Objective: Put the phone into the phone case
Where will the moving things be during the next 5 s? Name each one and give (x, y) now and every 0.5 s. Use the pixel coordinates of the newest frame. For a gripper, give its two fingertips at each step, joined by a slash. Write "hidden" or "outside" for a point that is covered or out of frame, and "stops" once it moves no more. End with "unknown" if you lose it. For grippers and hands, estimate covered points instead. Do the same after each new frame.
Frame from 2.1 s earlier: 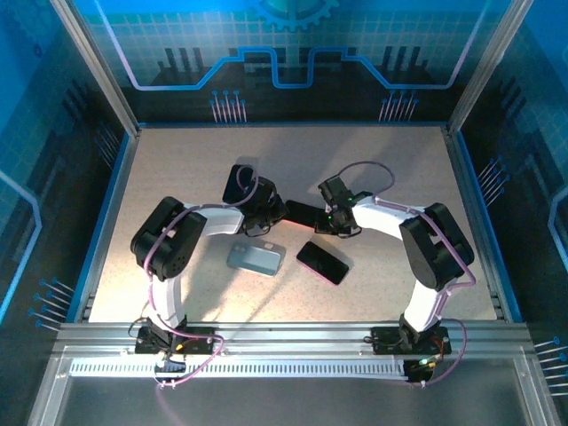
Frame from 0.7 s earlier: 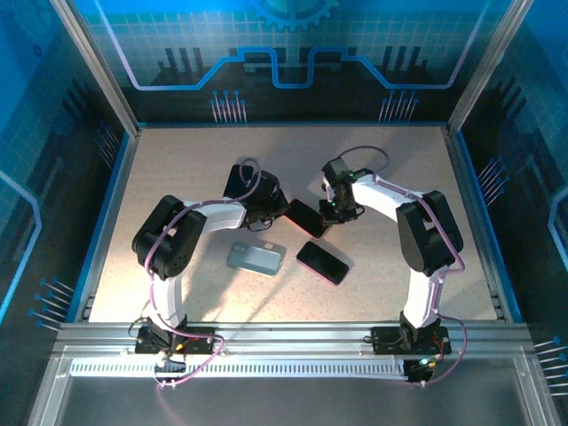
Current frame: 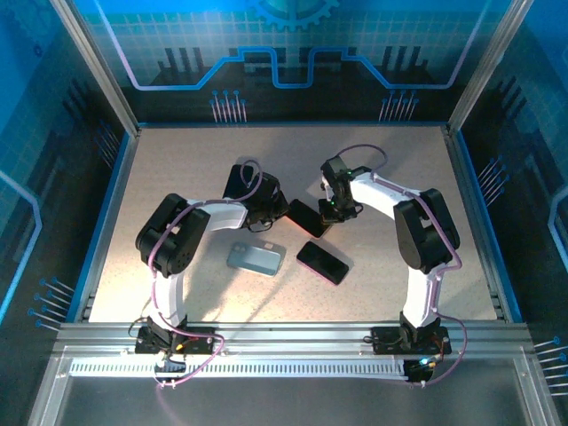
small phone with red edge: (308, 218) (303, 216) (299, 213) (294, 210) (288, 204) (282, 199) (276, 193) (269, 189) stops
robot's left gripper: (286, 209)/(286, 209) (286, 208)/(286, 208) (292, 197)/(292, 197) (285, 189)/(285, 189) (270, 204)/(270, 204) (256, 213)/(256, 213) (249, 216)/(249, 216) (246, 217)/(246, 217) (245, 223)/(245, 223) (255, 246)/(257, 245) (253, 247)/(256, 246)
robot's right gripper: (328, 223)/(329, 223) (325, 228)/(326, 227) (321, 224)/(321, 224) (307, 223)/(307, 223) (303, 223)/(303, 223) (291, 211)/(291, 212) (278, 197)/(279, 197) (273, 196)/(274, 196) (278, 199)/(282, 199) (311, 244)/(331, 239) (319, 264)/(342, 260)

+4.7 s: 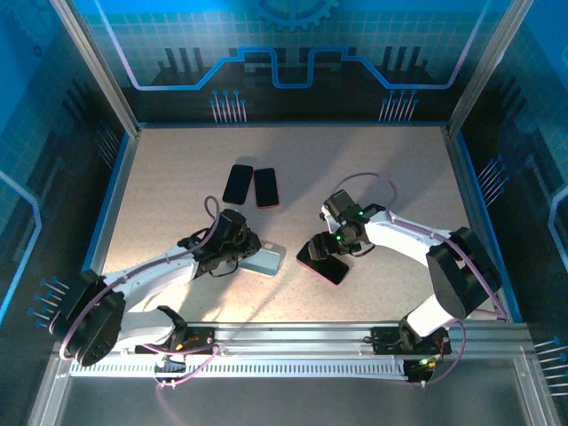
phone with pink edge: (322, 263) (320, 265) (318, 266) (317, 266) (317, 267) (314, 268) (309, 268) (308, 266) (308, 264) (309, 261) (310, 258)
robot's left gripper: (255, 244)/(258, 243) (253, 248)/(256, 247) (256, 246)/(259, 245) (257, 247)/(259, 246) (256, 247)/(259, 246) (252, 251)/(262, 246) (271, 246)/(284, 240) (286, 245)/(295, 241) (292, 246)/(299, 242) (295, 248)/(300, 246) (302, 245)/(303, 244)
robot's right gripper: (316, 253)/(339, 249) (318, 264)/(341, 261) (313, 277)/(338, 271) (305, 272)/(331, 260) (306, 275)/(328, 262) (307, 273)/(324, 263) (303, 272)/(319, 262) (301, 266)/(317, 258) (301, 266)/(317, 257) (301, 265)/(317, 257) (300, 266)/(322, 256)

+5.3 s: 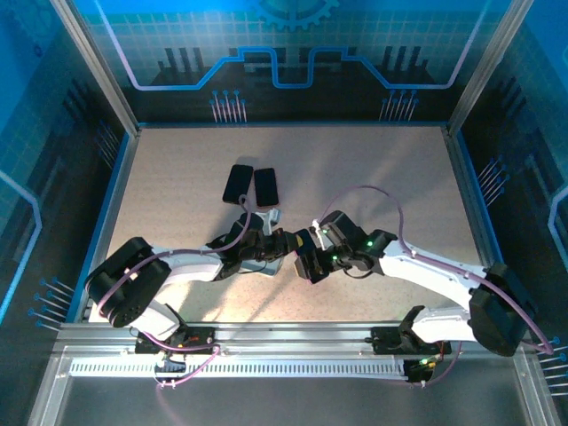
phone with pink edge: (311, 256) (309, 244) (307, 232) (306, 222) (305, 220) (299, 215) (296, 212) (297, 213) (303, 217) (307, 224) (303, 236)
robot's left gripper: (300, 243)/(301, 242) (284, 227)/(285, 227) (283, 218)/(284, 217) (291, 216)/(292, 215) (291, 214)/(292, 214) (284, 213)/(285, 212) (279, 210)/(280, 209) (280, 210)/(281, 208) (276, 220)/(281, 215) (272, 219)/(278, 215) (231, 243)/(240, 236)
robot's right gripper: (300, 267)/(325, 259) (314, 261)/(335, 264) (307, 244)/(320, 249) (308, 235)/(318, 240) (310, 232)/(319, 236) (306, 229)/(313, 232) (304, 225)/(308, 227) (307, 225)/(310, 226) (312, 227)/(314, 228) (316, 235)/(317, 236) (314, 245)/(316, 246)

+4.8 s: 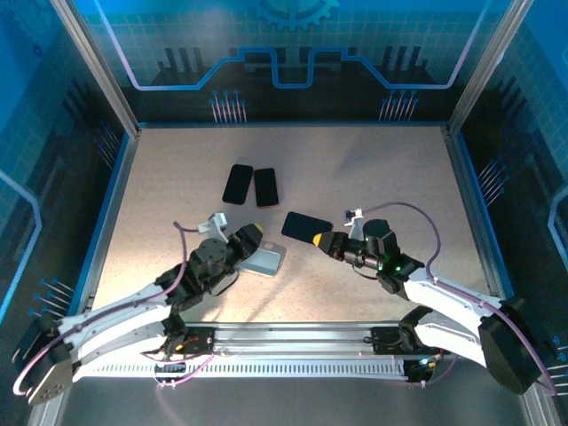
phone with pink edge: (307, 229) (297, 246) (286, 253) (281, 254) (280, 258) (281, 261) (294, 256) (298, 255) (295, 253) (287, 252) (284, 253)
light blue phone case: (254, 259) (254, 259) (254, 259) (254, 259) (254, 259) (255, 261) (266, 257) (271, 257) stops
robot's left gripper: (251, 232)/(259, 227) (218, 261)/(227, 253) (220, 260)/(228, 253) (222, 253)/(229, 247) (227, 250)/(233, 245) (233, 255)/(239, 251) (230, 257)/(236, 252) (233, 254)/(240, 250) (239, 248)/(245, 243) (245, 248)/(251, 244) (248, 249)/(254, 245)
robot's right gripper: (316, 239)/(317, 239) (307, 254)/(309, 254) (296, 260)/(297, 260) (292, 260)/(293, 260) (289, 262)/(290, 263) (290, 267)/(292, 268) (305, 262)/(306, 263) (310, 260)/(311, 261) (307, 255)/(308, 256) (298, 257)/(299, 258) (295, 259)/(296, 260)

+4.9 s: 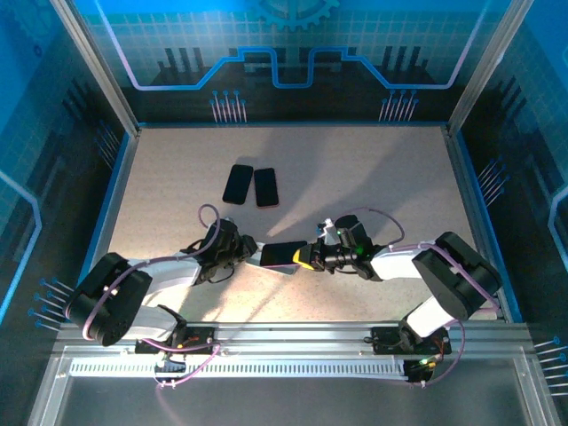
robot's right gripper: (295, 259)/(297, 260) (291, 255)/(292, 256) (288, 256)/(289, 257) (288, 257)/(289, 258) (288, 257)/(289, 258) (287, 258)/(288, 258) (286, 259)/(287, 259) (286, 258)/(288, 259) (288, 262)/(293, 264) (286, 265)/(297, 269) (288, 266)/(301, 270)

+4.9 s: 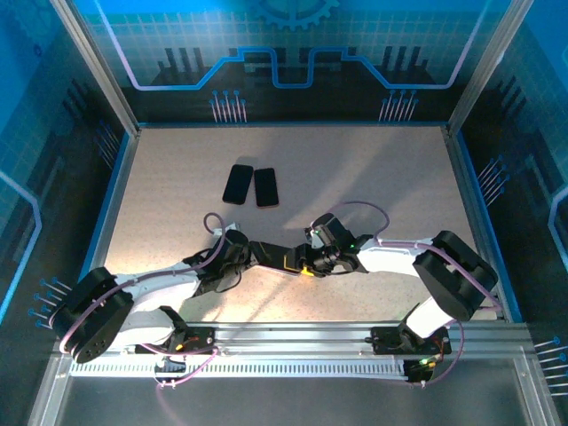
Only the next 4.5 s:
robot's right gripper: (287, 265)/(300, 270) (289, 267)/(302, 271) (287, 267)/(301, 271) (285, 268)/(299, 272) (289, 267)/(303, 271) (294, 258)/(308, 261) (297, 257)/(308, 260) (302, 259)/(305, 260) (303, 261)/(305, 262) (304, 263)/(306, 264)

